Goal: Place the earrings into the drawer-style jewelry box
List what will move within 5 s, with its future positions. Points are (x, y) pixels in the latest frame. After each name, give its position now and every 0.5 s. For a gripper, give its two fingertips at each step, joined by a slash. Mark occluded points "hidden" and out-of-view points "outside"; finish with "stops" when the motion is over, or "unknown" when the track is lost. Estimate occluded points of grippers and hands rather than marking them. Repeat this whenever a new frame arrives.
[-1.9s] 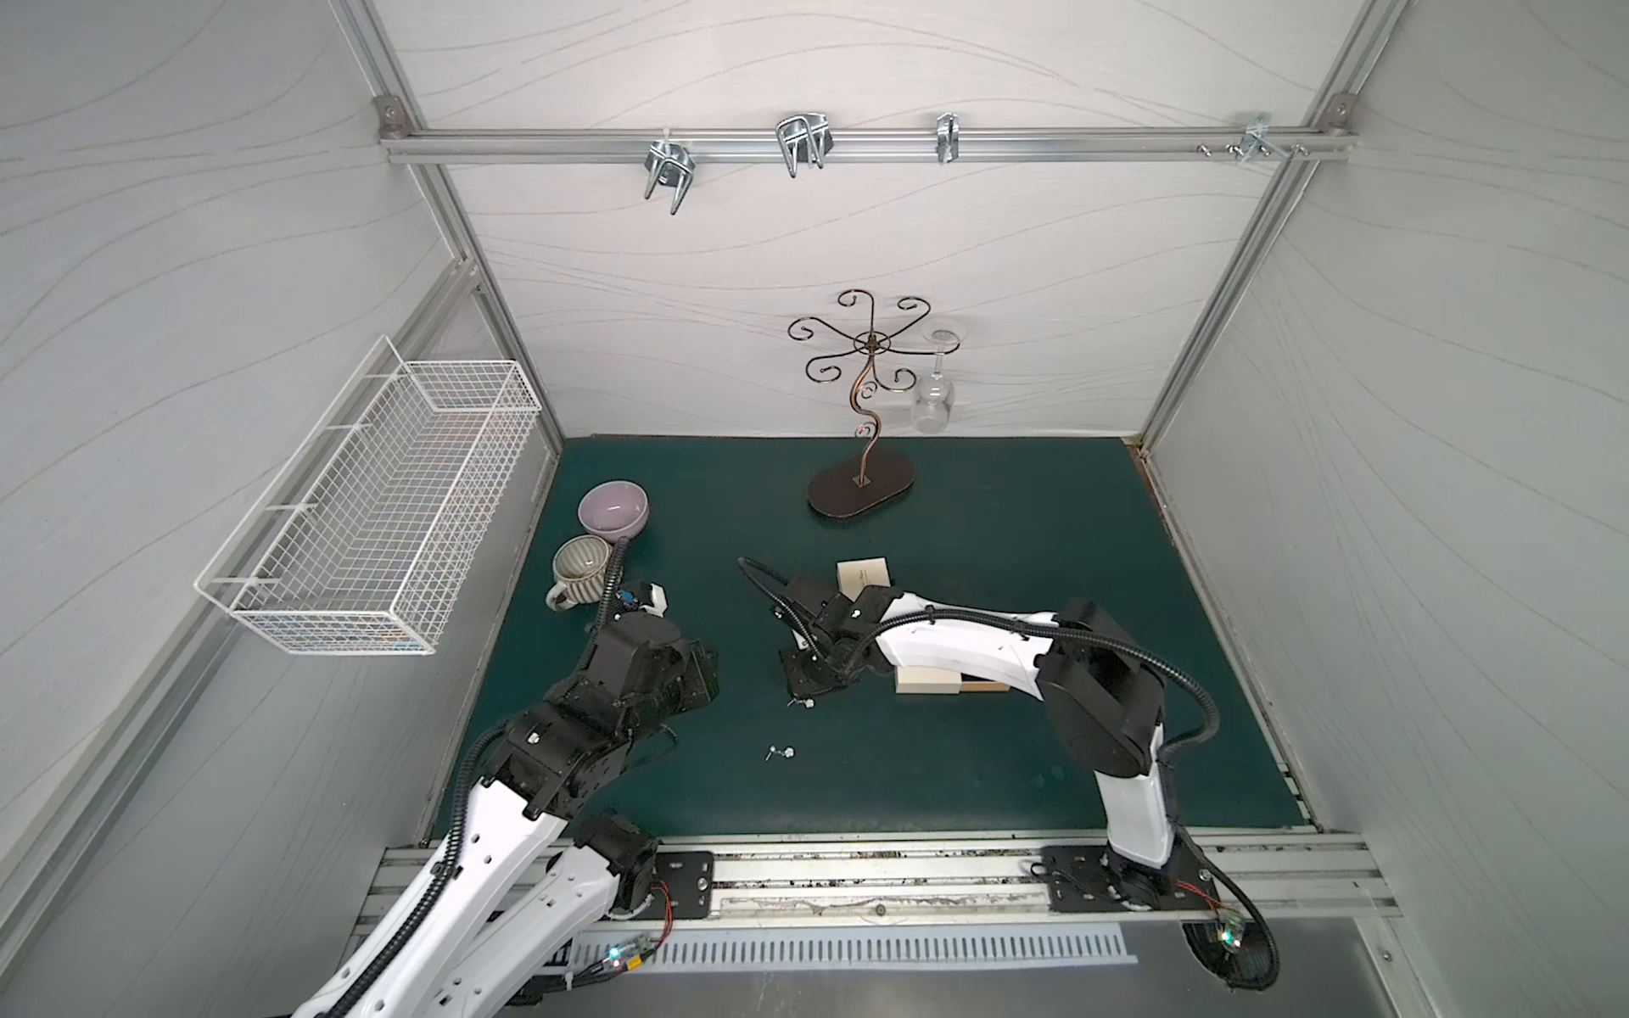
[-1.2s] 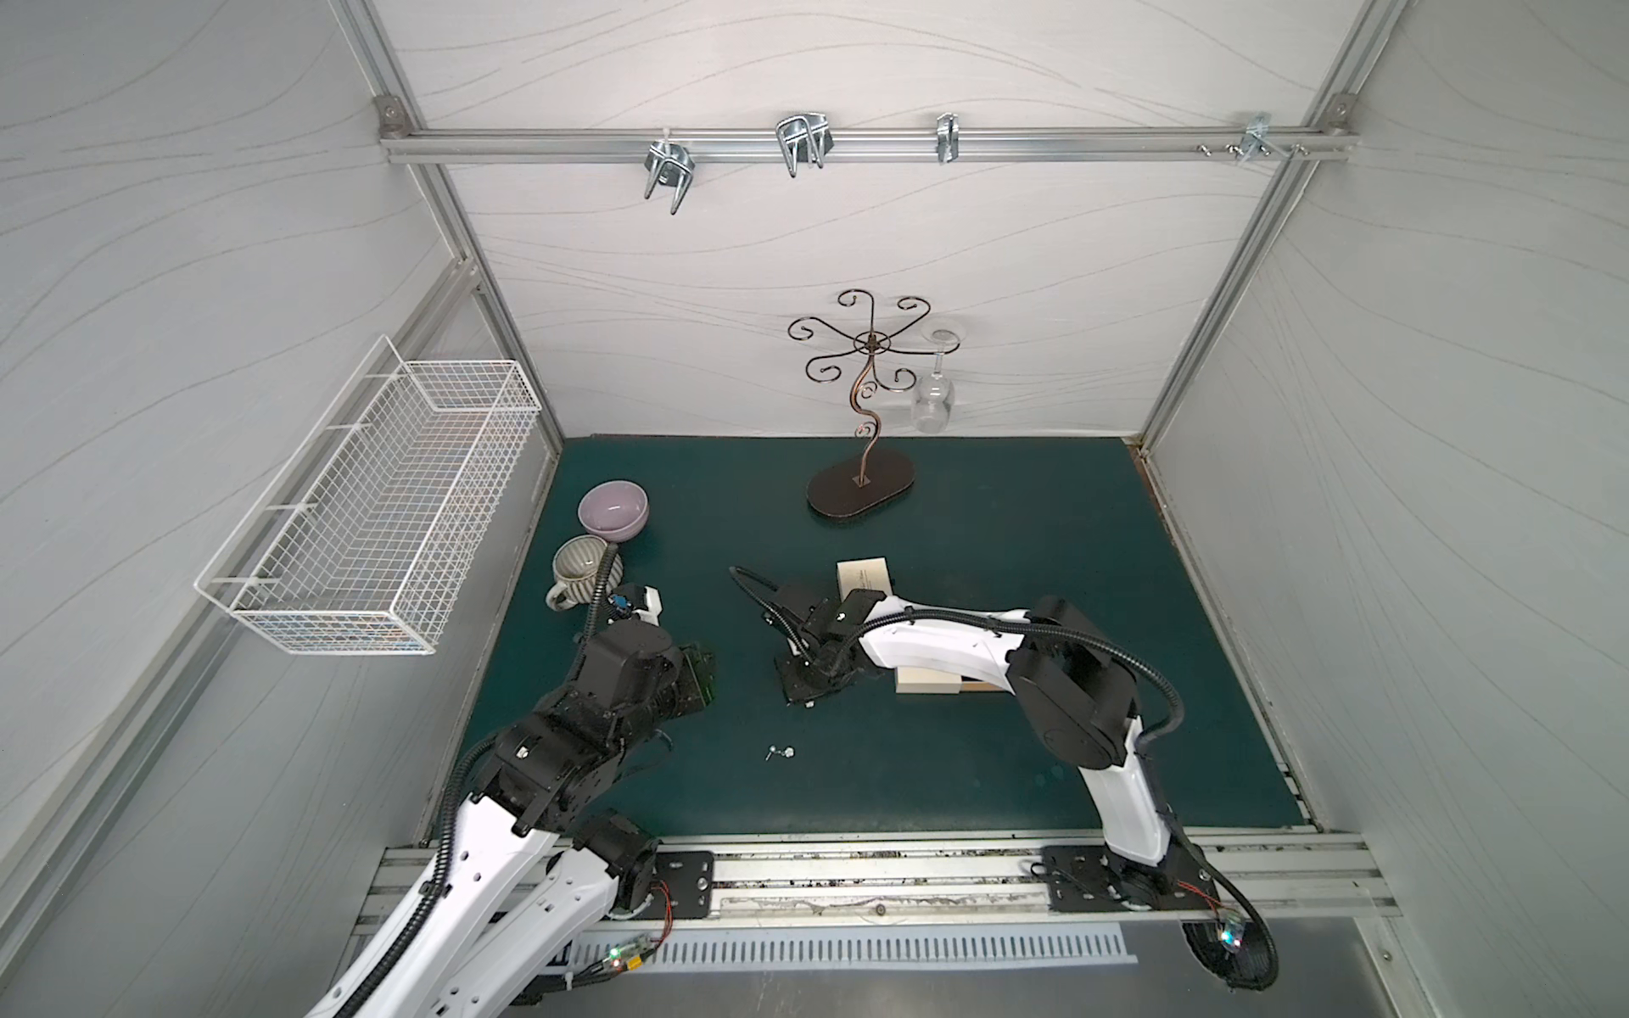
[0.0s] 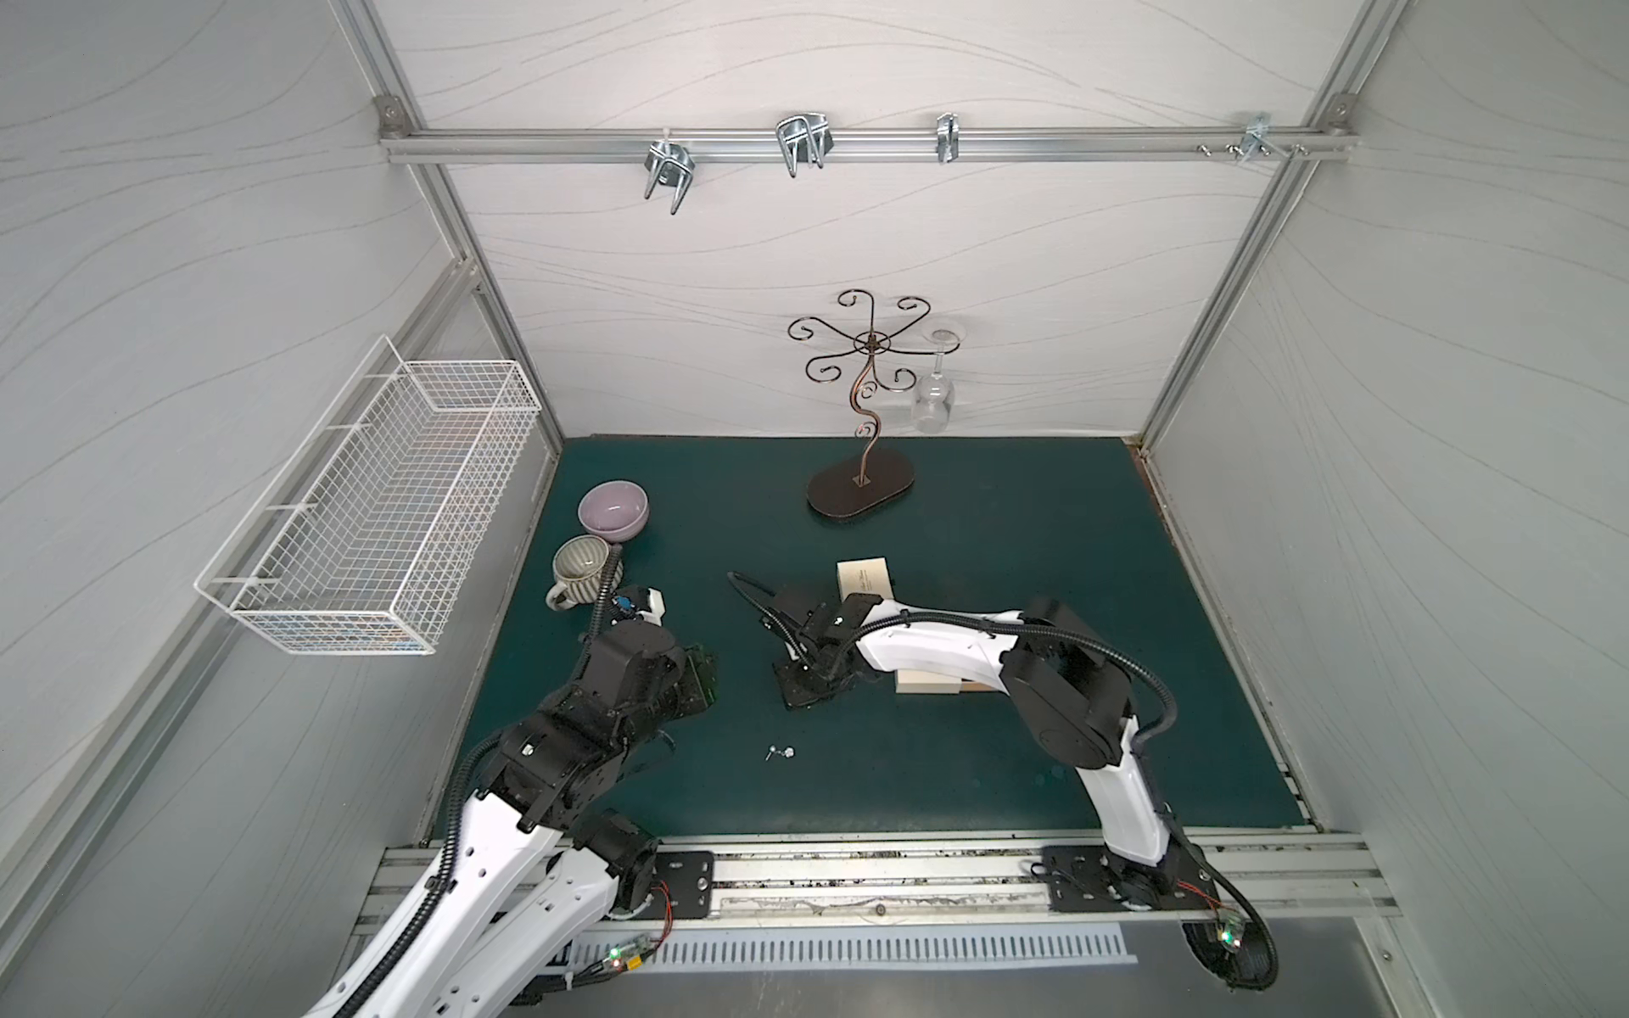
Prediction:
small silver earring: (799, 702) (799, 702) (799, 702) (799, 702) (799, 702) (799, 702) (799, 702) (799, 702) (821, 696) (844, 685) (855, 671)
left gripper: (710, 657)/(715, 685) (766, 662)/(769, 680) (758, 654)/(758, 677) (742, 657)/(744, 681) (726, 659)/(730, 685) (710, 662)/(715, 690) (712, 662)/(715, 688) (713, 662)/(715, 687) (760, 664)/(760, 684) (809, 664)/(809, 680) (839, 662)/(839, 680)
right gripper: (792, 705)/(799, 705) (827, 677)/(835, 680) (792, 687)/(807, 695) (788, 692)/(805, 699) (785, 697)/(803, 703) (781, 702)/(802, 708) (788, 704)/(800, 708) (792, 705)/(799, 708) (813, 693)/(821, 695) (839, 677)/(844, 680) (852, 661)/(855, 666)

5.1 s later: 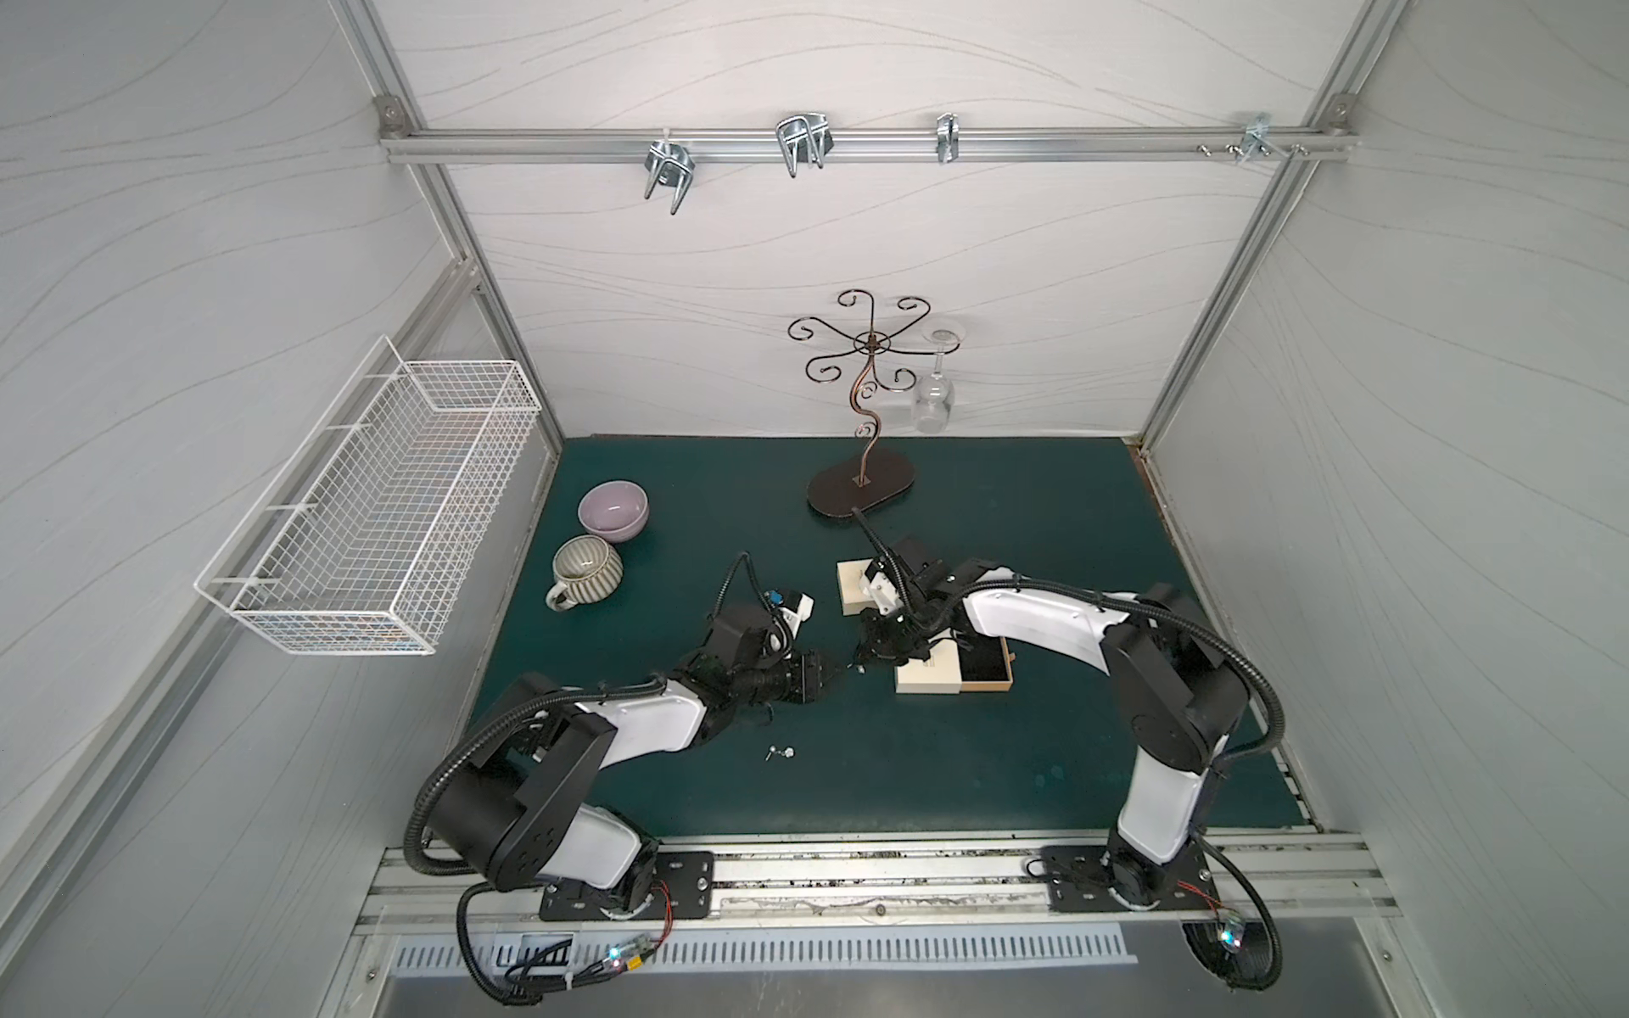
small silver earring: (858, 667) (860, 662) (860, 657) (858, 653) (855, 652) (857, 649) (868, 641) (883, 641) stops
left gripper: (848, 662)/(848, 680) (854, 655)/(854, 671) (856, 652)/(856, 664) (857, 652)/(857, 659) (854, 652)/(854, 657) (855, 649)/(855, 655) (866, 644)/(866, 649) (881, 646)/(881, 651) stops
right gripper: (855, 657)/(858, 662) (858, 652)/(860, 657) (858, 647)/(860, 653) (857, 643)/(860, 652) (856, 639)/(861, 652) (870, 627)/(874, 641) (904, 601)/(906, 613) (900, 608)/(902, 618) (885, 634)/(888, 644) stops

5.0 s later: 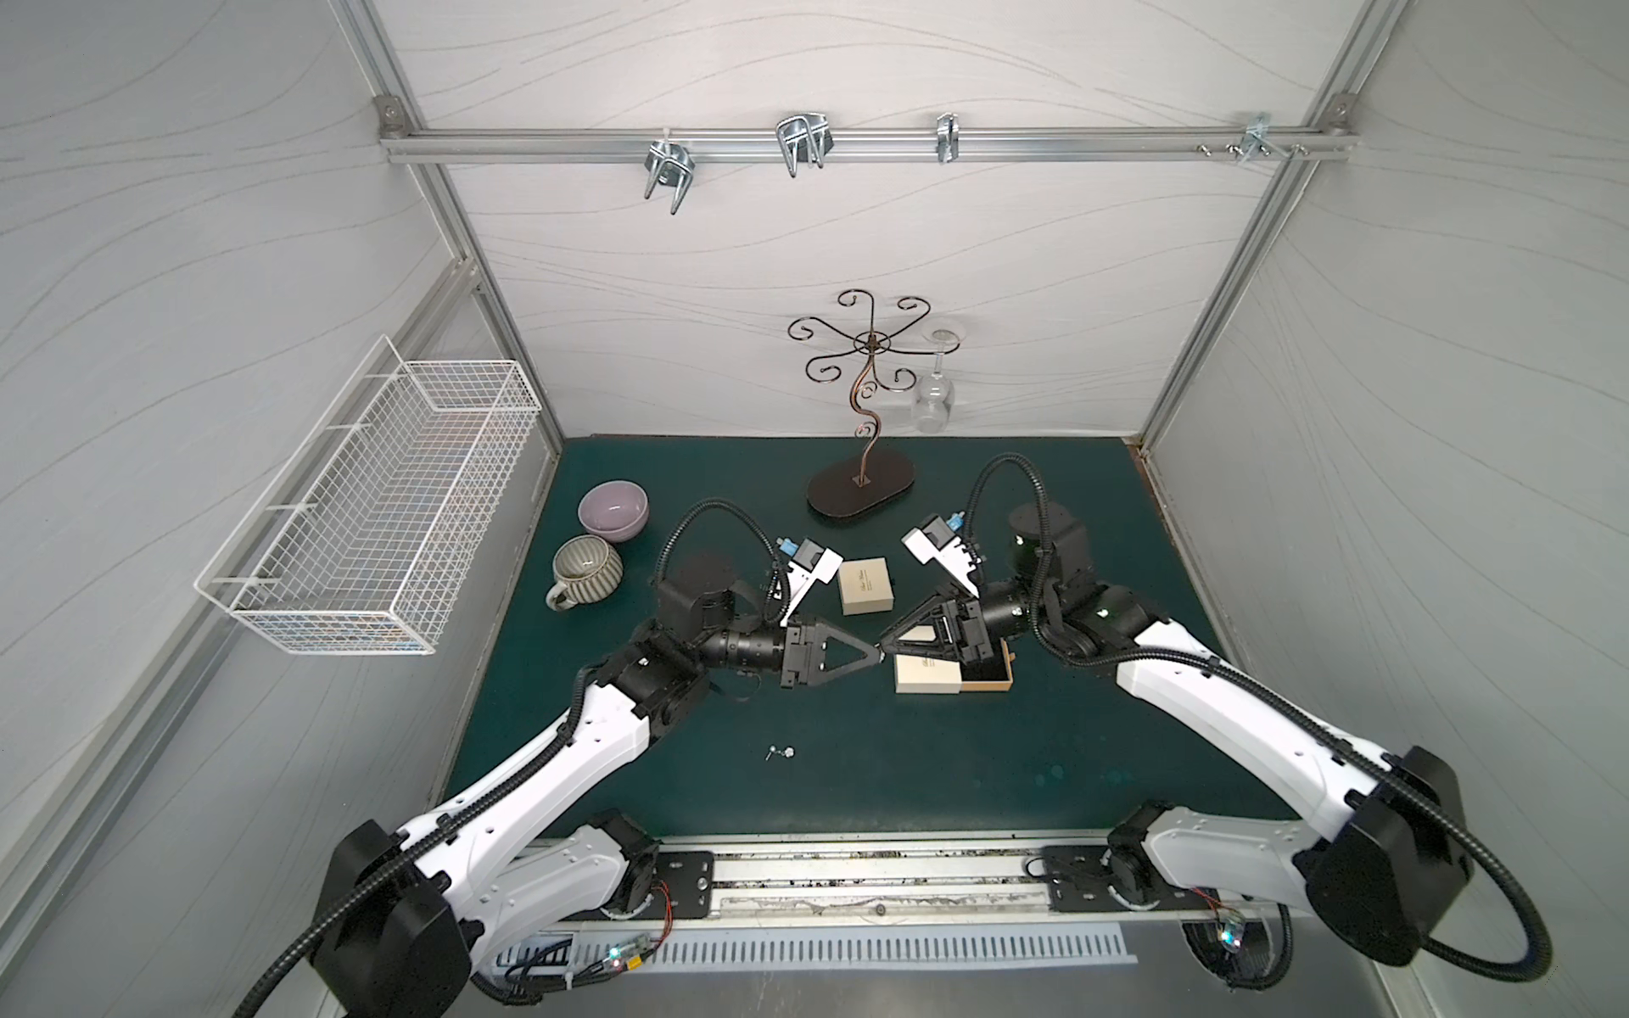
small silver earring: (883, 652) (883, 652) (925, 631) (984, 663) stops
left gripper: (881, 654)/(881, 659) (881, 652)/(881, 662) (835, 614)/(835, 632) (823, 624)/(823, 642) (825, 626)/(825, 644) (825, 626)/(825, 644) (825, 626)/(825, 644) (825, 626)/(825, 644) (825, 626)/(825, 644) (825, 626)/(825, 644) (808, 623)/(808, 642)
right gripper: (878, 644)/(881, 649) (878, 644)/(881, 649) (924, 625)/(925, 630) (981, 656)/(984, 660) (994, 667)/(999, 669) (987, 660)/(992, 663) (984, 655)/(989, 658) (982, 654)/(988, 657) (980, 654)/(990, 657) (981, 651)/(994, 653) (957, 644)/(969, 649)

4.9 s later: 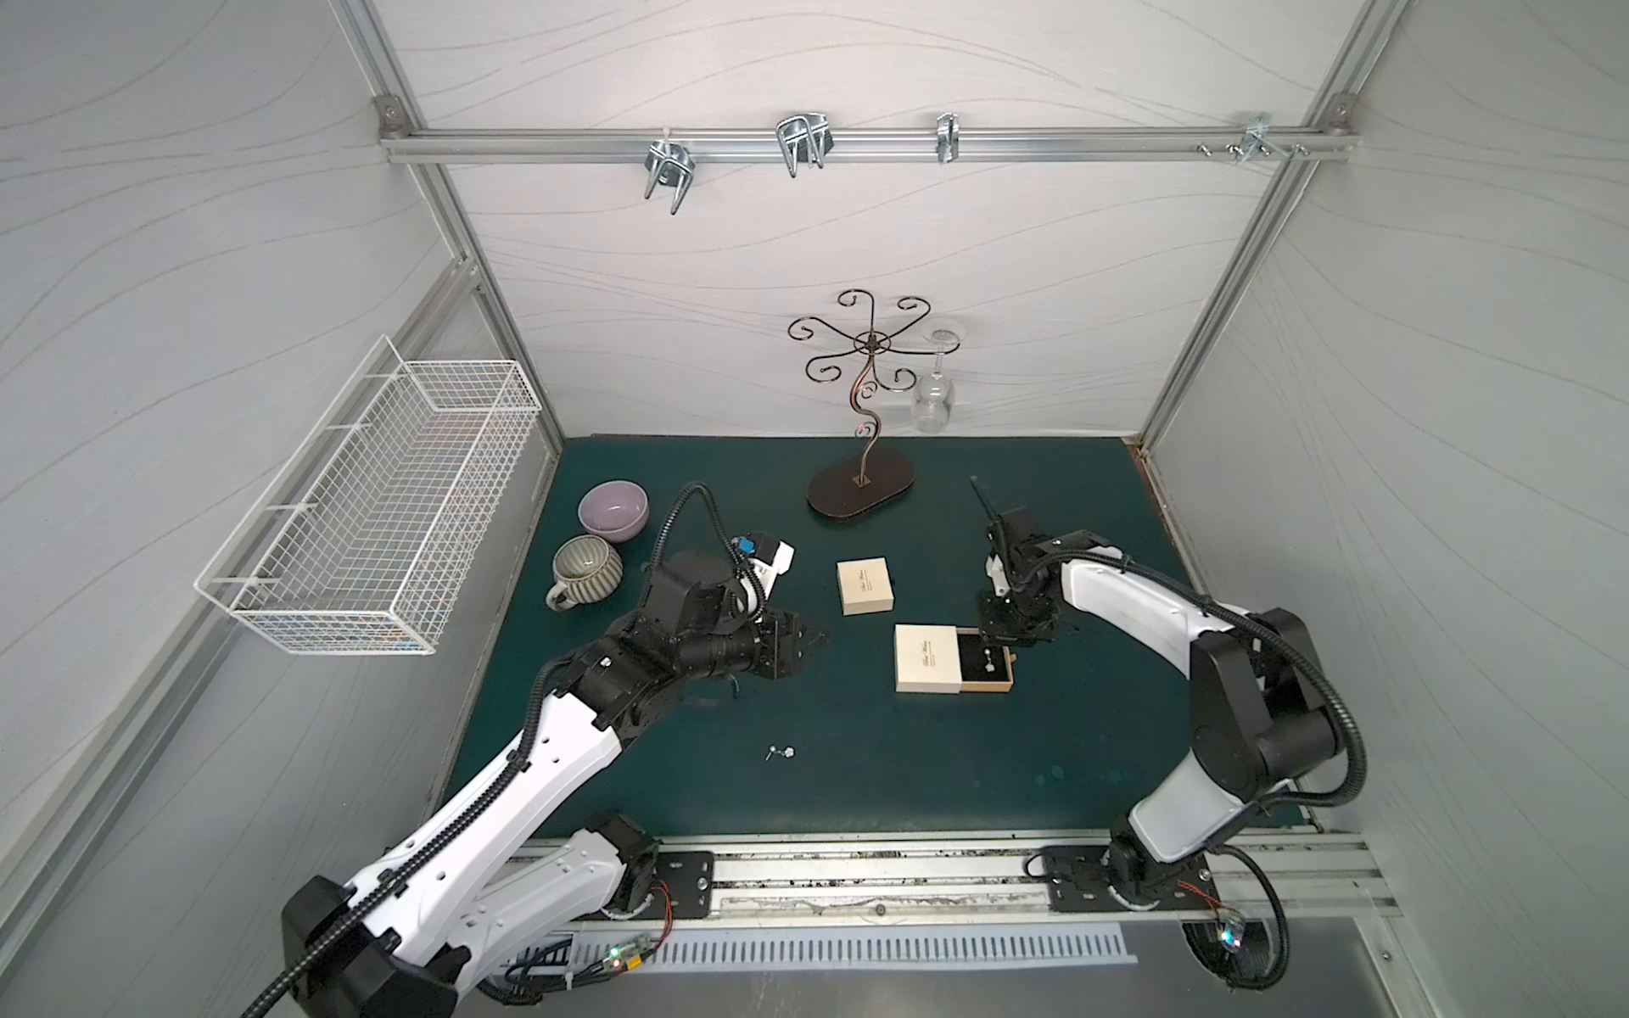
small silver earring: (781, 753) (781, 753) (781, 753) (781, 753) (781, 753) (781, 753) (781, 753) (781, 753) (781, 753) (805, 731) (842, 694)
left gripper: (825, 626)/(825, 644) (764, 616)/(761, 636) (720, 632)/(721, 654) (702, 640)/(704, 663) (700, 643)/(702, 666) (698, 645)/(701, 668) (695, 646)/(697, 669) (695, 646)/(697, 669) (697, 646)/(700, 669) (726, 650)/(725, 671) (779, 652)/(778, 671)
right gripper: (985, 641)/(998, 644) (881, 652)/(891, 662) (792, 715)/(807, 722) (756, 745)/(774, 749) (756, 751)/(775, 754) (756, 758)/(776, 759) (758, 761)/(776, 758) (764, 758)/(774, 758) (764, 758)/(771, 758) (794, 730)/(801, 730) (835, 687)/(842, 689)

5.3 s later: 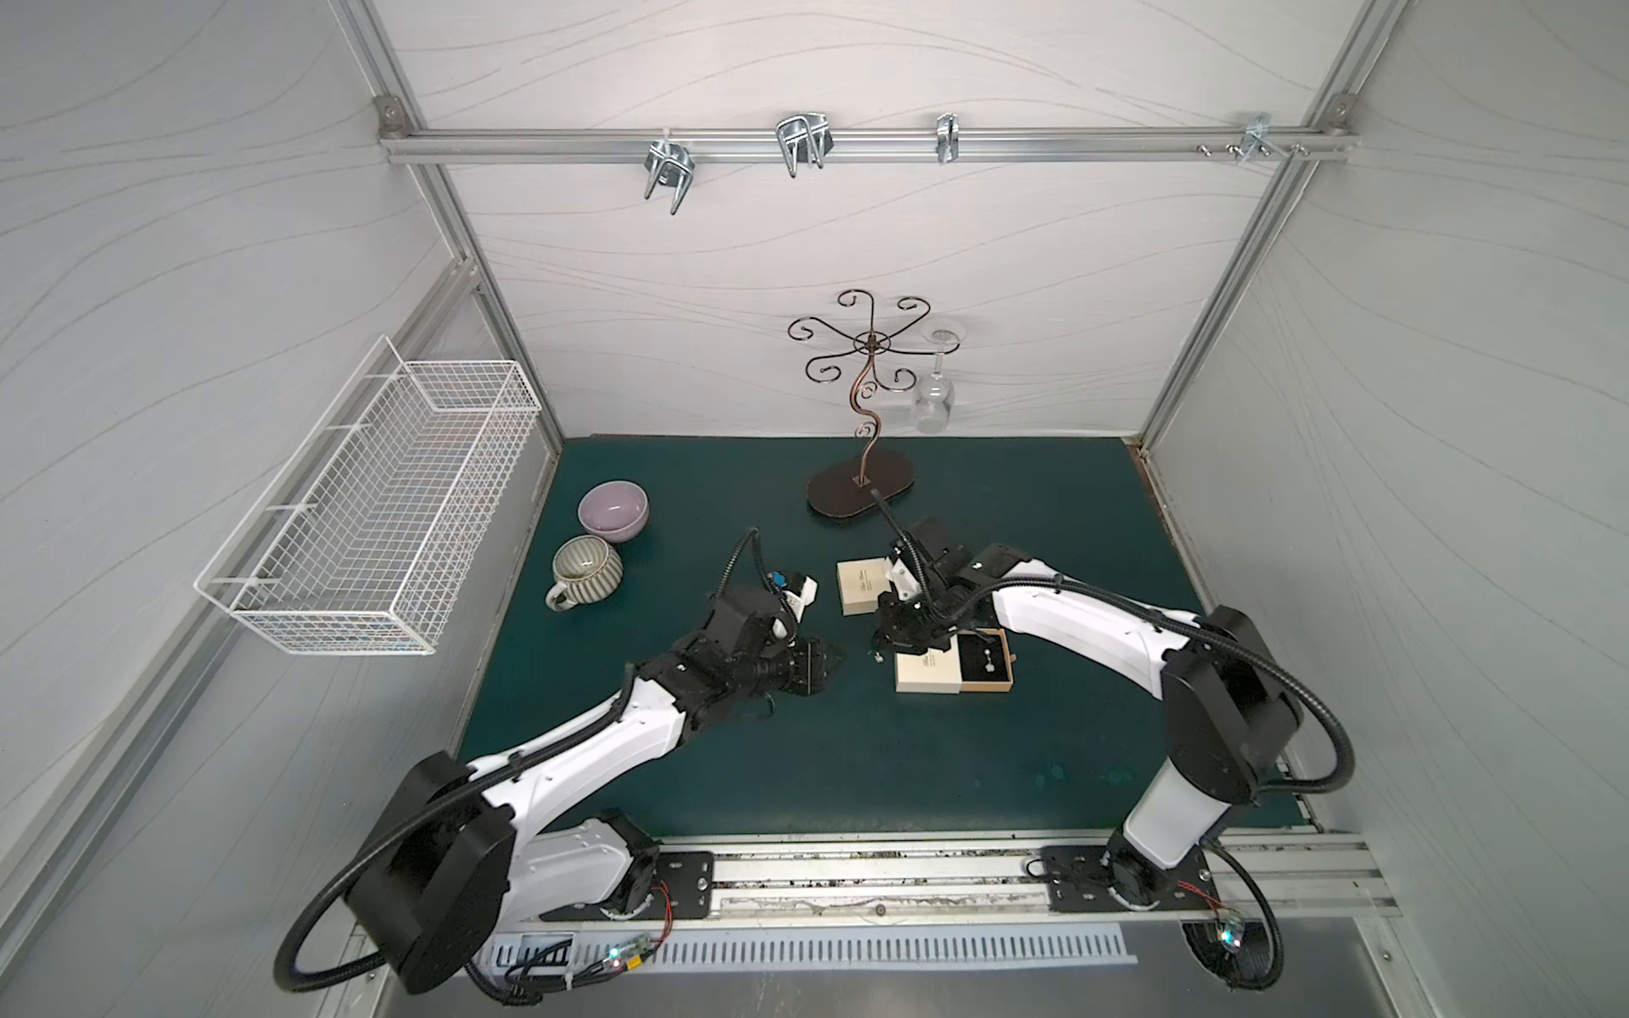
left gripper: (840, 652)/(840, 669) (874, 652)/(874, 667) (887, 652)/(887, 665) (888, 652)/(888, 661) stops
right gripper: (873, 644)/(878, 649) (883, 642)/(886, 647) (887, 641)/(890, 646) (890, 641)/(893, 646) (892, 638)/(896, 648) (894, 633)/(899, 645) (904, 620)/(906, 632) (902, 637)/(905, 648) (899, 651)/(901, 661) stops

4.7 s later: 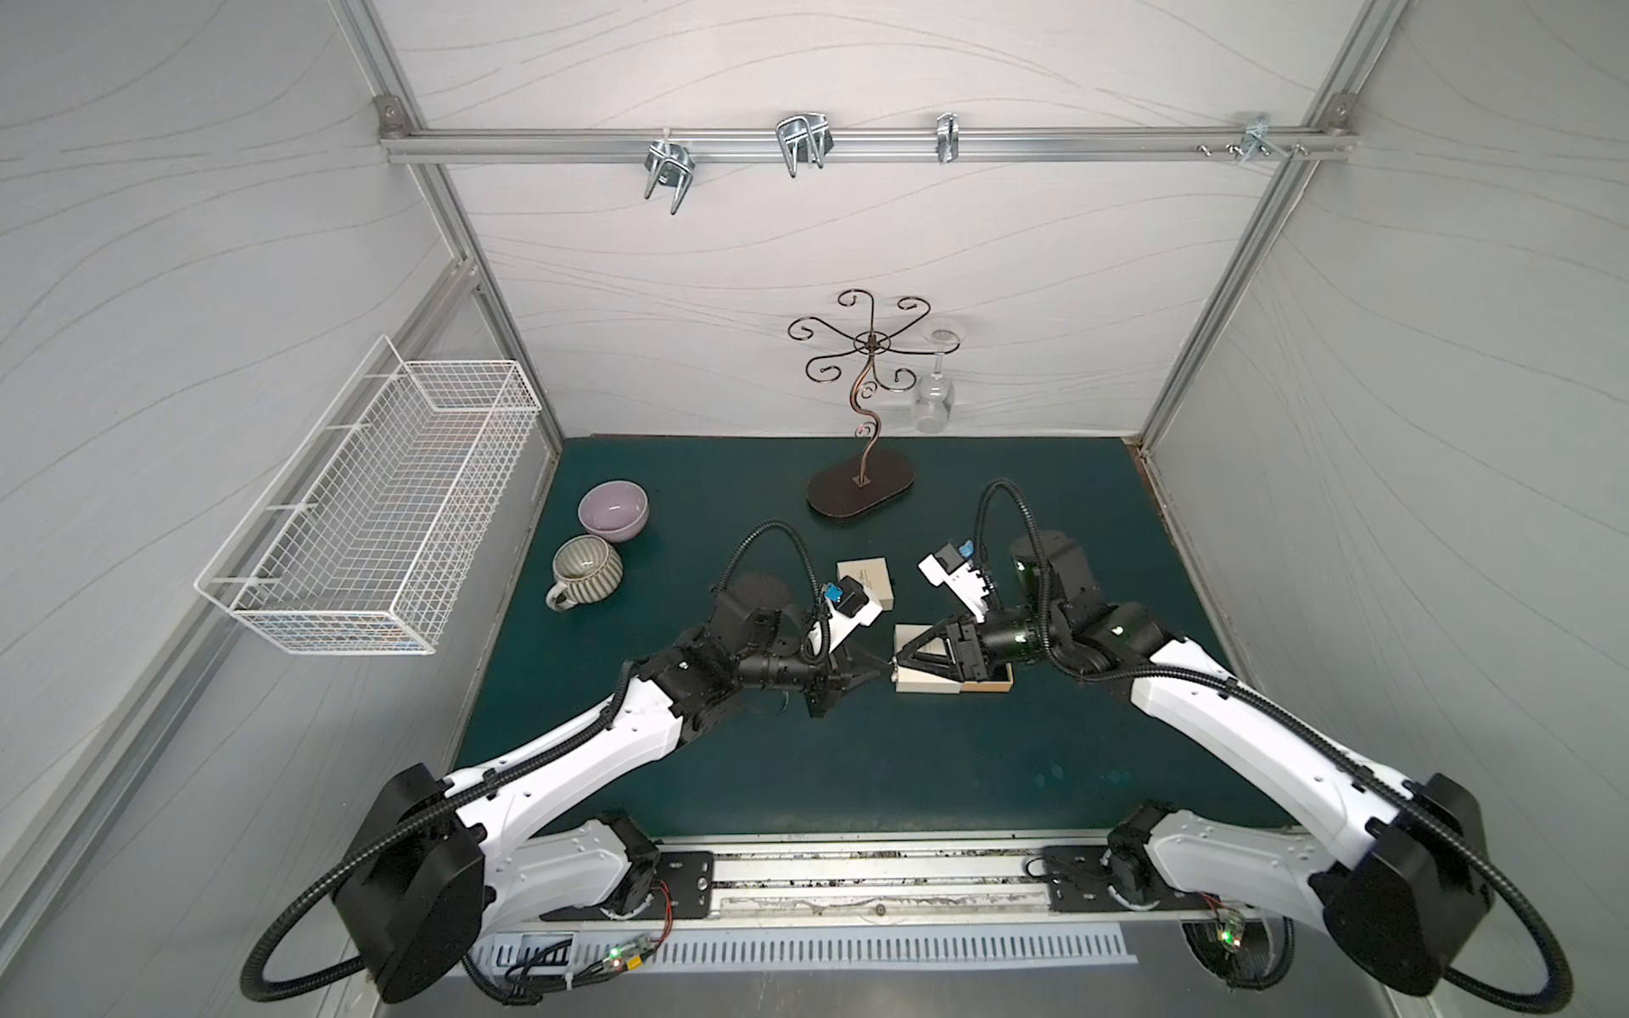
small silver earring: (893, 664) (893, 664) (893, 664) (893, 664) (893, 664) (893, 664) (933, 643) (958, 664) (968, 672) stops
left gripper: (891, 664)/(891, 669) (891, 664)/(891, 669) (891, 664)/(891, 669) (891, 664)/(891, 669) (891, 662)/(891, 669) (888, 654)/(891, 672) (863, 639)/(876, 657) stops
right gripper: (896, 654)/(899, 664) (893, 654)/(896, 664) (891, 656)/(894, 664) (888, 659)/(891, 664) (888, 659)/(891, 664) (888, 659)/(891, 664) (933, 638)/(936, 643) (956, 660)/(960, 664) stops

